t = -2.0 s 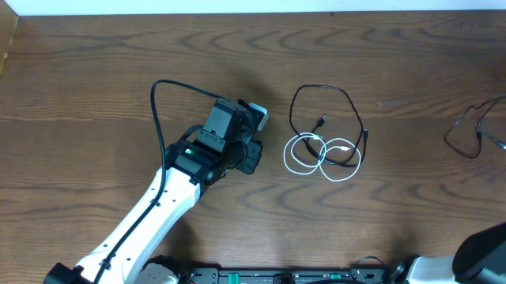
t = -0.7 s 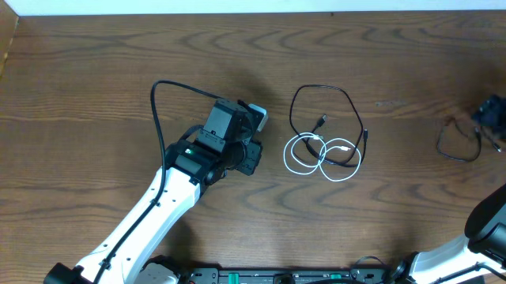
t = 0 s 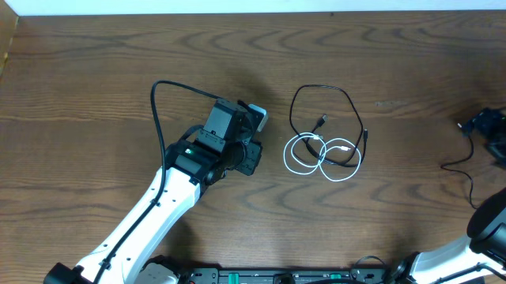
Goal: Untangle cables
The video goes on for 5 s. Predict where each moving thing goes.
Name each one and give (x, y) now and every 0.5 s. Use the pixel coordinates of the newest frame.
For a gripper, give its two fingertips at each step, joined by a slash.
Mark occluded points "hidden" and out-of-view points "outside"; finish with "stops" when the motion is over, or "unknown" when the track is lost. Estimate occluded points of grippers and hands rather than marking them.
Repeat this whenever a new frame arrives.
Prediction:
thin black cable: (470, 166) (470, 169) (469, 172) (466, 175) (461, 180) (461, 180) (461, 180) (461, 180) (461, 180) (462, 181) (463, 167)
robot's right gripper: (466, 136)/(493, 161) (445, 152)/(468, 167) (440, 173)/(454, 181) (426, 179)/(440, 189) (429, 186)/(429, 186) (418, 177)/(421, 180) (430, 166)/(452, 177) (412, 188)/(443, 188) (420, 193)/(436, 191) (429, 193)/(429, 193) (431, 181)/(431, 181)

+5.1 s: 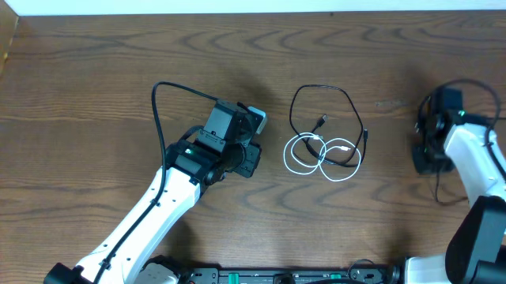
thin black cable: (463, 164) (470, 130) (476, 133) (477, 134) (477, 134) (477, 134) (477, 134) (477, 134) (477, 134) (477, 134) hidden
white cable: (321, 156) (321, 156) (321, 156) (321, 156) (321, 156) (321, 156) (321, 158) (319, 165) (319, 168) (322, 168) (323, 168)
thick black USB cable: (328, 128) (328, 128) (328, 128) (328, 128) (328, 128) (328, 128) (328, 128) (328, 131) (327, 134) (327, 137) (327, 138)
robot's left gripper: (250, 147)/(259, 152) (249, 149)/(258, 154) (249, 149)/(258, 154) (248, 151)/(258, 155) (247, 150)/(256, 154) (215, 146)/(228, 146) stops
robot's right gripper: (436, 168)/(436, 168) outside outside (456, 81)/(492, 96) (360, 115)/(384, 117) (307, 144)/(329, 144) (295, 166)/(316, 166) (297, 170)/(312, 170) (297, 200)/(308, 199) (297, 201)/(297, 201) (300, 82)/(300, 82)

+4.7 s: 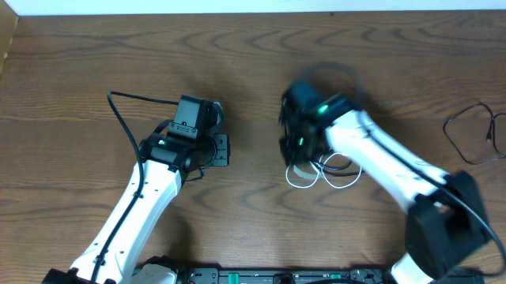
white cable: (323, 167) (323, 169) (323, 169) (323, 169) (323, 169) (324, 168) (327, 155) (307, 122) (301, 152) (301, 161) (300, 161)
robot's right gripper: (290, 166)/(290, 166) (323, 52)/(323, 52) (326, 112)/(335, 110) (323, 153)/(333, 152) (323, 161)/(331, 160) (325, 164)/(325, 164) (315, 136)/(315, 136) (296, 75)/(296, 75) (307, 25)/(307, 25) (334, 49)/(339, 48) (318, 136)/(326, 135)

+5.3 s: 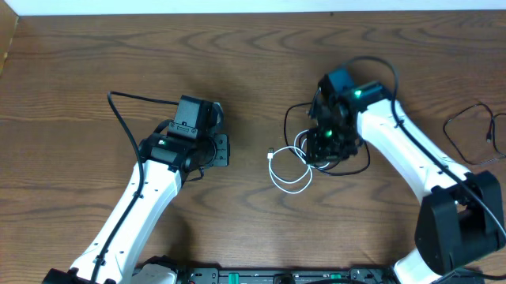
white cable: (300, 161) (300, 161) (296, 161) (287, 160) (278, 159) (284, 140) (303, 104) (362, 94) (456, 101) (475, 118) (464, 129)
robot's right gripper: (307, 160)/(319, 160) (304, 175)/(314, 175) (297, 170)/(303, 170) (296, 171)/(299, 172) (285, 173)/(285, 173) (277, 140)/(277, 140) (322, 64)/(322, 64) (371, 39)/(371, 39) outside outside outside

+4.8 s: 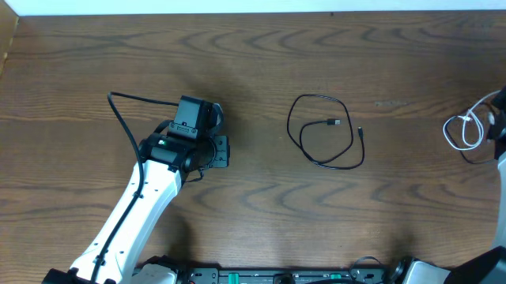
white cable: (470, 125) (454, 139) stops
thick black USB cable: (326, 133) (326, 133) (326, 133) (326, 133) (326, 133) (325, 137) (324, 141) (312, 133) (306, 125) (305, 119) (305, 116)
robot's left gripper: (214, 149)/(228, 149) (214, 149)/(228, 150) (214, 149)/(228, 150) (214, 149)/(227, 150) (214, 149)/(228, 150) (214, 149)/(227, 150) (214, 149)/(228, 150) (214, 149)/(228, 150) (231, 135)/(257, 137) (268, 111)/(291, 122) (291, 97)/(312, 115)
robot's right gripper: outside (502, 83)/outside (396, 111)/(408, 115) (325, 139)/(339, 132) (305, 163)/(315, 153) (319, 165)/(322, 163) (308, 170)/(308, 170) (315, 87)/(315, 87) (301, 80)/(301, 80) (296, 62)/(296, 62) (296, 54)/(296, 54)

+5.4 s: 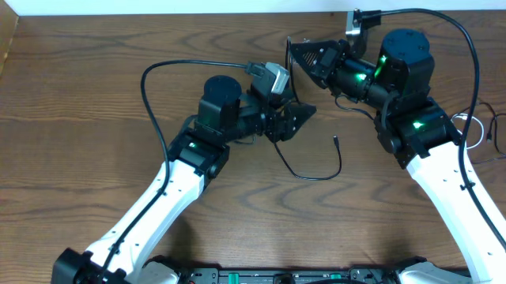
thick black USB cable: (305, 114) (300, 114) (292, 131) (280, 131) (276, 127) (273, 126) (276, 134) (279, 142) (314, 132) (383, 87) (453, 66)
robot's left gripper: (298, 94)/(315, 108) (305, 98)/(306, 99) (297, 106)/(299, 106) (263, 82)/(264, 82) (263, 68)/(263, 67) (268, 72)/(268, 72) (269, 70)/(269, 70) (266, 82)/(271, 78) (225, 135)/(243, 128) (197, 148)/(219, 140) (190, 149)/(214, 141)
robot's right gripper: (292, 50)/(292, 50) (288, 54)/(288, 54) (336, 99)/(346, 100) (302, 123)/(314, 106) (280, 119)/(288, 96) (276, 103)/(286, 83) (270, 102)/(276, 89) (283, 110)/(283, 110) (335, 91)/(335, 91) (467, 17)/(467, 17) outside

